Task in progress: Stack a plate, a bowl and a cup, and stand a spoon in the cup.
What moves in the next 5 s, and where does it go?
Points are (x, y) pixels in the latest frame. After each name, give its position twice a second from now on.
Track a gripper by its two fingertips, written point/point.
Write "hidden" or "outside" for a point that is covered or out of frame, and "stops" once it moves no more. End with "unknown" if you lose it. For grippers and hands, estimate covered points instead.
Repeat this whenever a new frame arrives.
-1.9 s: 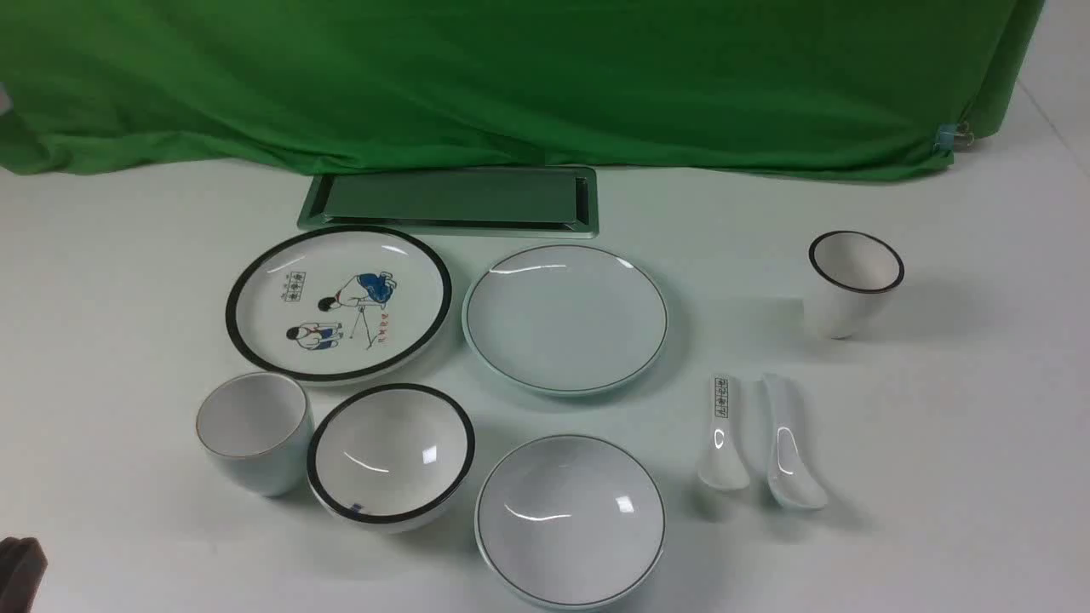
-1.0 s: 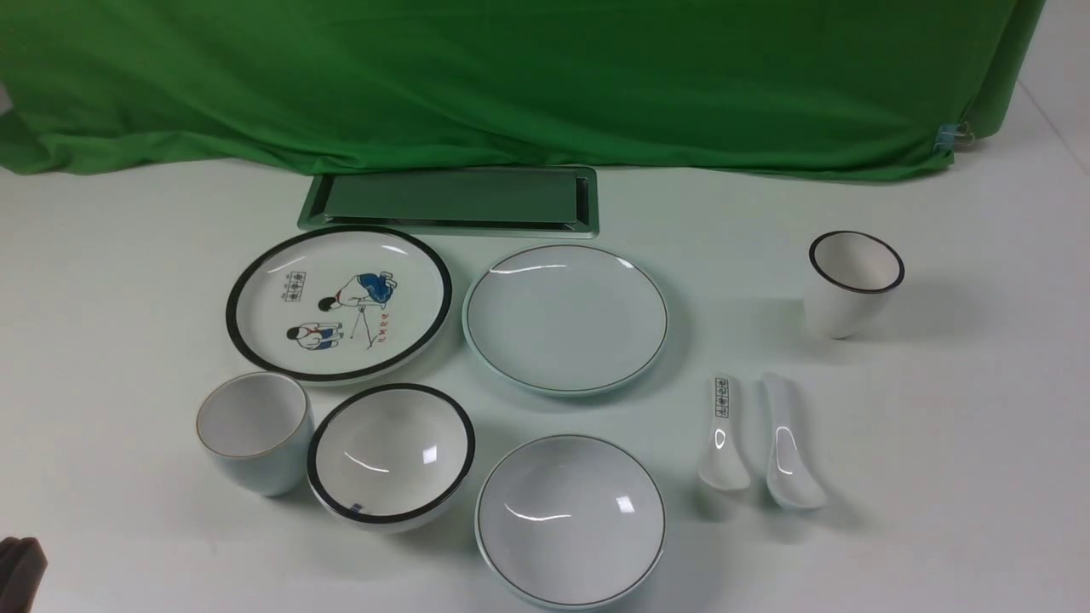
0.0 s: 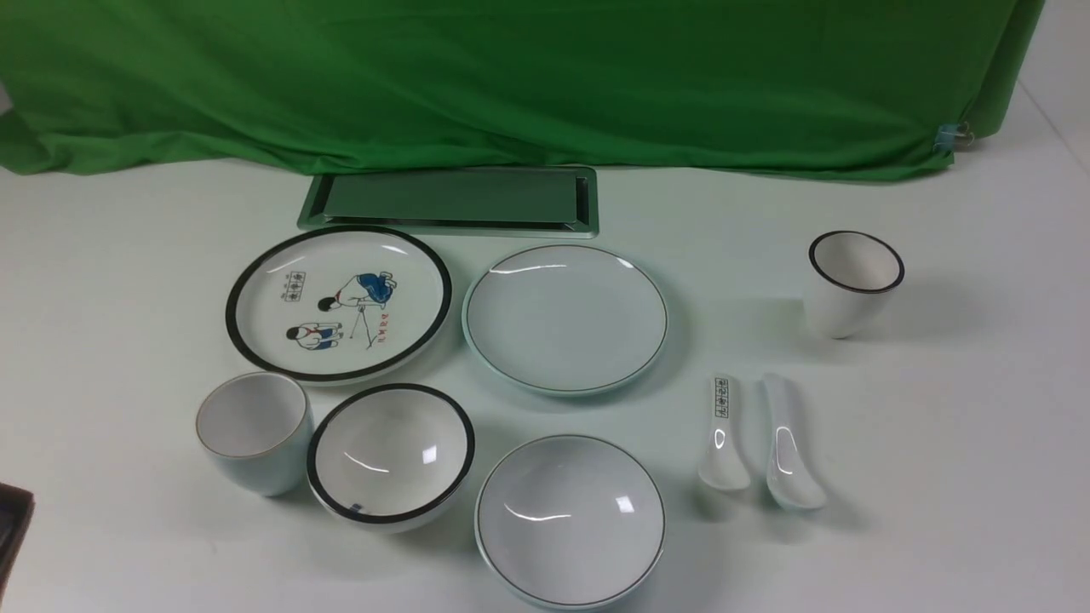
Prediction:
pale blue bowl: (569, 521) (569, 521) (569, 521) (569, 521) (571, 522) (576, 509) (569, 420) (561, 332) (557, 280) stops
pale blue cup: (255, 434) (255, 434) (255, 434) (255, 434) (255, 434) (255, 434) (255, 434) (255, 434) (255, 434) (276, 409) (377, 285)
robot's left gripper: (11, 500)/(11, 500) outside (141, 374)/(141, 375) (364, 397)/(365, 398) (357, 389)/(359, 391) (353, 388)/(356, 390) (358, 378)/(360, 380) (324, 347)/(326, 349) (142, 336)/(215, 355) (158, 373)/(227, 391) (229, 348)/(232, 348)
robot's right gripper: outside outside (1045, 391)/(1047, 390) (739, 438)/(756, 420) (604, 501)/(648, 450) (624, 411)/(630, 404) (601, 254)/(607, 251) (607, 259)/(625, 252) (650, 181)/(699, 154) (755, 159)/(807, 119) (765, 212)/(815, 171)

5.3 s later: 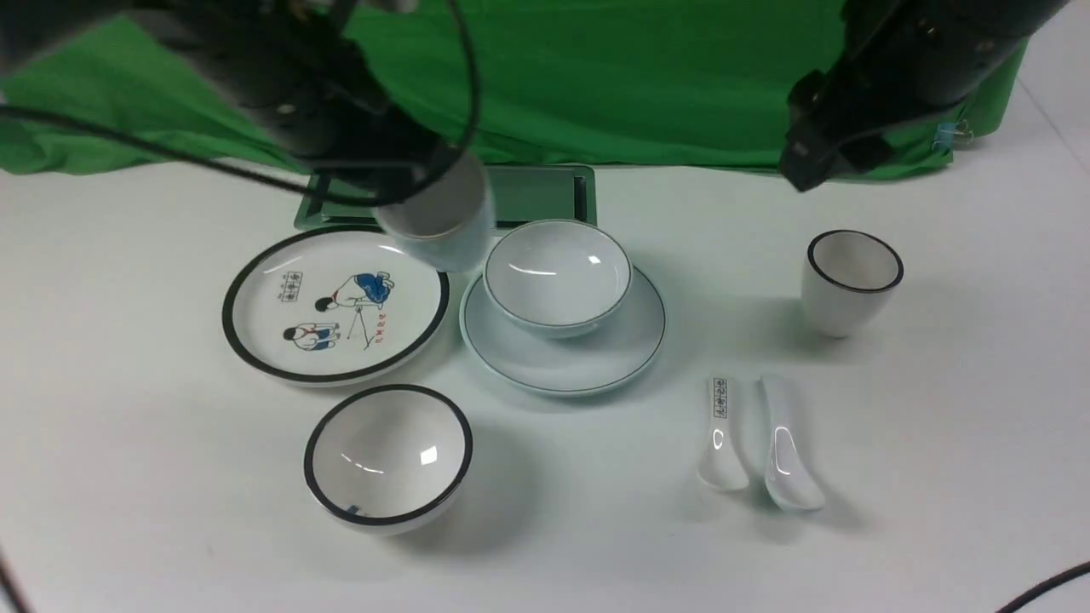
pale blue cup: (438, 211) (546, 243) (560, 263) stops
plain pale ceramic spoon: (789, 444) (789, 444) (789, 444) (789, 444) (789, 444) (777, 406) (712, 250) (628, 230) (543, 211) (542, 223) (542, 223)
robot's left gripper: (406, 185)/(409, 186) (528, 214)/(531, 214) (526, 247)/(547, 254) outside (148, 9)/(159, 14) (106, 250)/(110, 252) (160, 164)/(165, 166) (188, 199)/(195, 202) (200, 199)/(207, 203) (66, 335)/(76, 338) outside
robot's right gripper: (801, 163)/(856, 119) (940, 81)/(1013, 27) (900, 178)/(966, 128) (876, 281)/(938, 237) (759, 388)/(815, 364) (750, 407)/(783, 394) (630, 82)/(652, 77) (512, 86)/(531, 76) (523, 135)/(553, 120) outside (981, 21)/(984, 20)

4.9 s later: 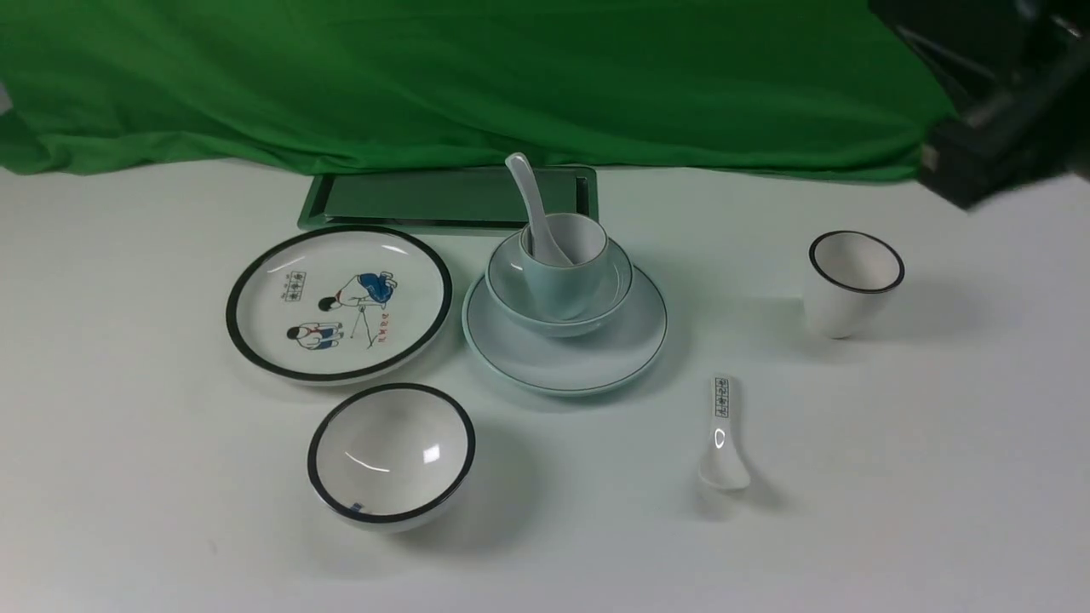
robot's left gripper: outside outside outside outside outside outside outside outside (19, 558)/(20, 558) stops
robot's right gripper: outside (1071, 126)/(1077, 122) (1082, 164)/(1085, 162) outside outside outside outside outside outside stops

